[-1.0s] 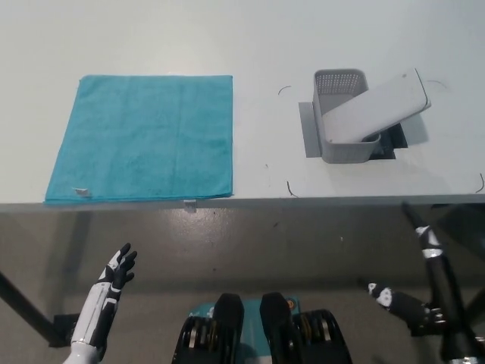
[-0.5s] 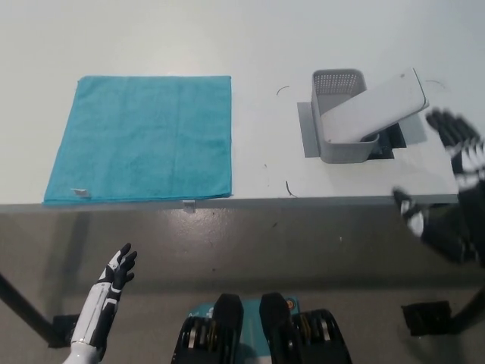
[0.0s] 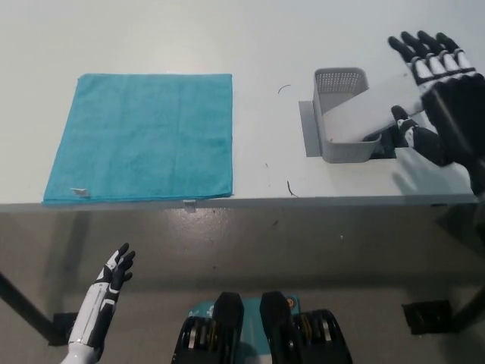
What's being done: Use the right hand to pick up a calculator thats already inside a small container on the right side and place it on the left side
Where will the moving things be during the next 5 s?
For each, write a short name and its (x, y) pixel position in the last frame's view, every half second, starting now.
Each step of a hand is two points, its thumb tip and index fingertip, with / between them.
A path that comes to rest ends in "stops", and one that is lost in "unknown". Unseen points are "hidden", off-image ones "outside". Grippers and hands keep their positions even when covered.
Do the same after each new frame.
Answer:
white calculator: (376, 107) (376, 107) (376, 107) (376, 107) (375, 106) (380, 100) (373, 96) hidden hidden (177, 53) (136, 92)
left robot hand: (122, 259)/(127, 243) (119, 257)/(125, 241) (118, 256)/(124, 241) (117, 262)/(123, 246) (119, 266)/(125, 251) (120, 269)/(125, 254) (120, 270)/(125, 255) (117, 270)/(123, 254) (116, 269)/(121, 253) (117, 273)/(123, 258) (119, 286)/(125, 271)
right robot hand: (394, 108)/(390, 39) (393, 125)/(378, 63) (395, 142)/(378, 85) (397, 140)/(376, 86) (395, 131)/(378, 80) (393, 127)/(390, 93) (388, 125)/(385, 93) (339, 27)/(343, 19) (279, 3)/(279, 0) (219, 49)/(213, 29) (164, 90)/(153, 67)

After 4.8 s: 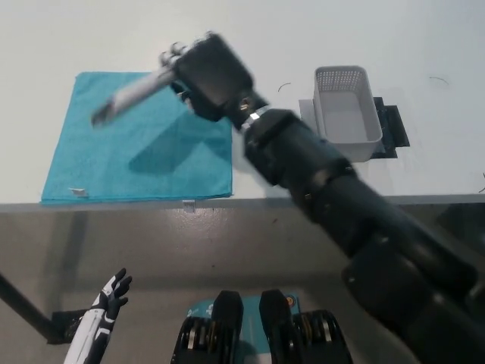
white calculator: (146, 89) (120, 98) (158, 86) (184, 116) (205, 140) stops
left robot hand: (118, 284)/(124, 268) (120, 290)/(127, 275) (127, 293)/(134, 278) (132, 292)/(140, 277) (137, 291)/(145, 275) (139, 291)/(146, 276) (138, 296)/(146, 281) (138, 301)/(146, 286) (137, 311)/(146, 296) (137, 322)/(145, 307) (137, 321)/(145, 306)
right robot hand: (174, 84)/(163, 62) (149, 99)/(137, 74) (185, 90)/(175, 62) (206, 117)/(194, 66) (222, 138)/(210, 69) (213, 123)/(206, 51) outside (264, 52)/(319, 0) (311, 79)/(366, 0) (381, 122)/(458, 5) (403, 246)/(483, 159)

